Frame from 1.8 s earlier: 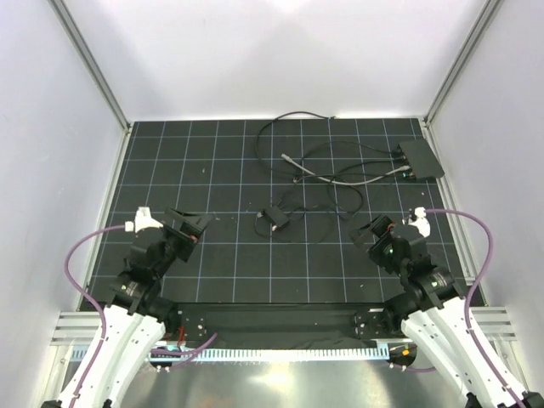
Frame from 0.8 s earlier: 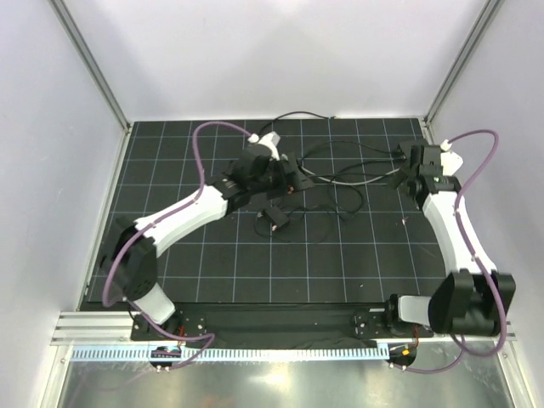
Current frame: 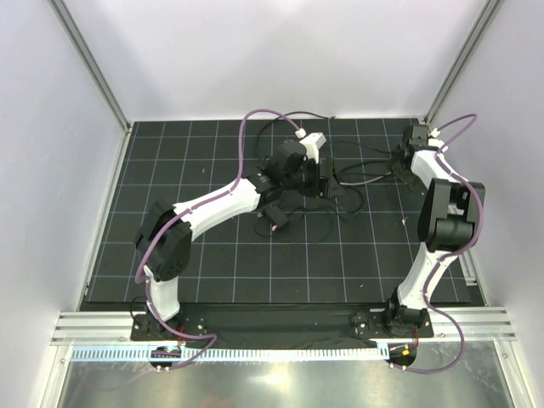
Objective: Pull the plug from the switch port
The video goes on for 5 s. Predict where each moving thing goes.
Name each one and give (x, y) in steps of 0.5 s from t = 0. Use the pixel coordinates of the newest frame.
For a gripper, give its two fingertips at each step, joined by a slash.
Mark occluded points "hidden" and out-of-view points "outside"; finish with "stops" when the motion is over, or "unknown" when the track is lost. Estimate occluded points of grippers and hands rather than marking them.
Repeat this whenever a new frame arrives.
black network switch: (421, 159) (420, 159) (414, 160) (389, 164) (362, 172) (356, 176) (364, 175) stops
short black ethernet cable: (337, 150) (337, 150) (334, 150) (313, 154) (289, 164) (280, 169) (283, 169) (283, 169) (281, 174) (280, 182) (280, 192)
grey ethernet cable: (343, 178) (343, 178) (339, 179) (318, 188) (291, 197) (283, 201) (288, 201) (288, 201) (288, 201) (289, 201) (292, 206)
black power adapter with cord: (276, 218) (276, 218) (276, 218) (276, 220) (273, 225) stops
long black cable with teal plugs: (285, 157) (285, 157) (283, 158) (275, 161) (264, 166) (260, 168) stops
black ethernet cable: (323, 180) (323, 180) (320, 181) (301, 188) (278, 201) (269, 207) (272, 206) stops
left gripper: (342, 195)/(335, 171) (343, 195)/(336, 172) (344, 196)/(337, 172) (343, 196)/(335, 173) (337, 195)/(332, 170) (332, 186)/(328, 165) (328, 166)/(324, 154) (327, 157)/(325, 148) (328, 165)/(326, 155) (330, 173)/(327, 166) (334, 178)/(330, 172)
right gripper: (396, 176)/(392, 155) (394, 174)/(389, 157) (390, 174)/(385, 159) (372, 178)/(365, 161) (350, 189)/(341, 170) (349, 186)/(339, 168) (360, 174)/(349, 160) (358, 171)/(348, 159) stops

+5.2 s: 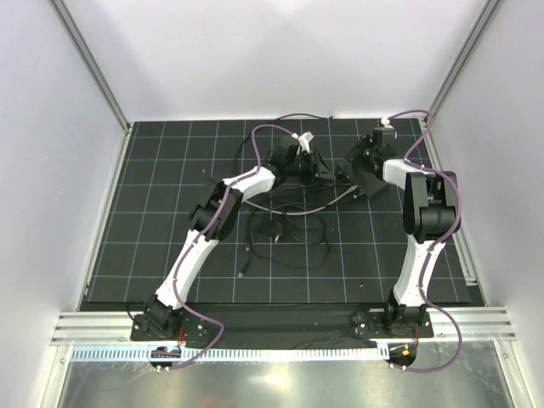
right gripper: (357, 170)/(347, 158) (365, 169)/(356, 157) (373, 168)/(365, 155) (370, 166)/(362, 154) (365, 165)/(356, 154) (363, 166)/(355, 155) (360, 170)/(351, 160) stops

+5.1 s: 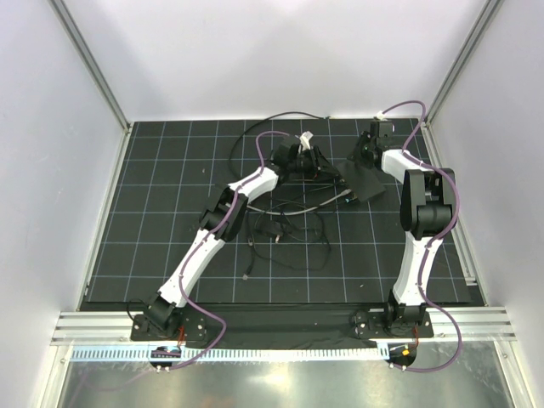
right gripper: (358, 167)/(348, 157) (357, 166)/(348, 157) (355, 166)/(346, 157) (356, 167)/(347, 158) (364, 172)/(354, 162) (364, 173)/(354, 165) (365, 176)/(354, 168) (362, 175)/(353, 168) stops

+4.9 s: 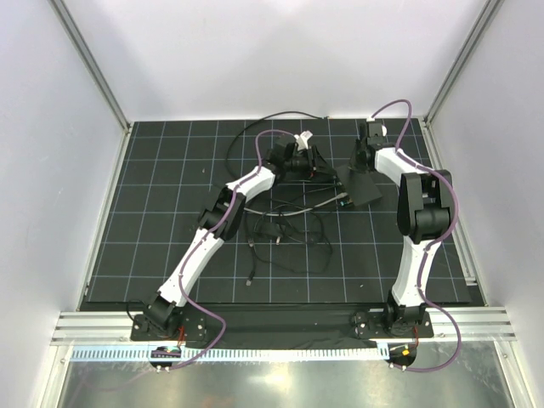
left gripper: (336, 177)/(333, 171) (336, 178)/(333, 171) (335, 178)/(332, 172) (334, 179)/(332, 173) (334, 179)/(332, 173) (334, 179)/(332, 173) (334, 179)/(332, 173) (334, 179)/(332, 173) (334, 179)/(331, 173) (332, 177)/(327, 167) (326, 172)/(321, 160)
right gripper: (357, 172)/(349, 167) (370, 183)/(364, 177) (378, 199)/(373, 188) (384, 211)/(375, 198) (384, 213)/(374, 200) (385, 213)/(375, 199) (384, 210)/(374, 196) (383, 203)/(372, 189) (391, 174)/(380, 161) (376, 170)/(365, 154) (368, 167)/(357, 154)

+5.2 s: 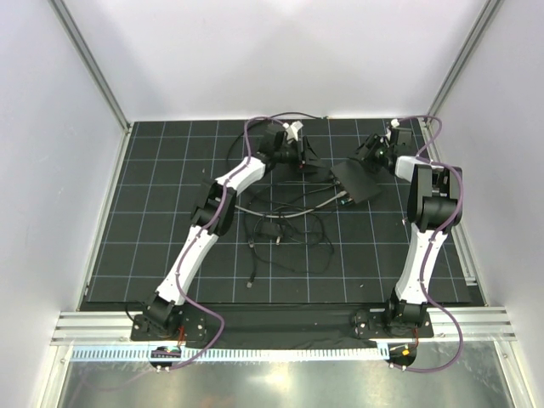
black network switch: (356, 181) (353, 182) (353, 182) (353, 183) (353, 187) (353, 188) (354, 188) (364, 188) (372, 190) (376, 192) (376, 192)
short black ethernet cable: (275, 195) (272, 197) (272, 197) (272, 197) (272, 197) (272, 197) (272, 197) (270, 197) (264, 190) (257, 176) (243, 124)
grey ethernet cable: (282, 211) (281, 214) (281, 214) (281, 215) (280, 216) (280, 216) (280, 216) (284, 212) (287, 208) (288, 205) (290, 202)
left gripper: (324, 170)/(319, 158) (331, 178)/(328, 172) (331, 180)/(329, 176) (332, 182)/(331, 179) (332, 184)/(332, 181) (332, 184)/(331, 181) (332, 184)/(331, 181) (330, 185)/(329, 183) (321, 165)/(320, 162) (309, 131)/(309, 128) (272, 70)/(272, 67)
right gripper: (365, 166)/(354, 154) (360, 166)/(349, 154) (359, 166)/(348, 155) (354, 166)/(345, 158) (349, 170)/(340, 165) (335, 182)/(326, 176) (333, 186)/(326, 182) (340, 186)/(333, 180) (345, 189)/(337, 179) (346, 192)/(338, 180) (347, 189)/(340, 176)

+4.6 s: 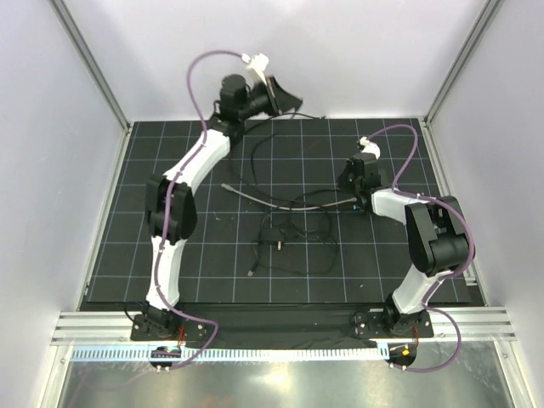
black network switch: (376, 192) (377, 191) (377, 191) (377, 191) (377, 191) (377, 191) (375, 190) (354, 187) stops
short black ethernet cable: (255, 161) (238, 109) (173, 182) (157, 227) (153, 241) stops
grey ethernet cable: (288, 205) (291, 201) (291, 201) (291, 201) (291, 201) (291, 201) (289, 201) (270, 202) stops
black ethernet cable: (283, 212) (283, 212) (283, 212) (283, 212) (283, 212) (283, 212) (282, 212) (269, 217) stops
left gripper: (301, 105)/(301, 101) (260, 57)/(260, 53) (174, 121)/(174, 118) (180, 144)/(189, 137) (272, 147)/(275, 135) (330, 169)/(328, 158) (338, 179)/(337, 170) (336, 186)/(334, 177) (333, 185)/(332, 180) stops
right gripper: (347, 192)/(338, 180) (348, 188)/(340, 174) (348, 188)/(339, 174) (346, 188)/(338, 175) (374, 184)/(366, 174) (388, 185)/(381, 176) (382, 187)/(373, 176) (364, 182)/(355, 172) (348, 184)/(339, 176) stops

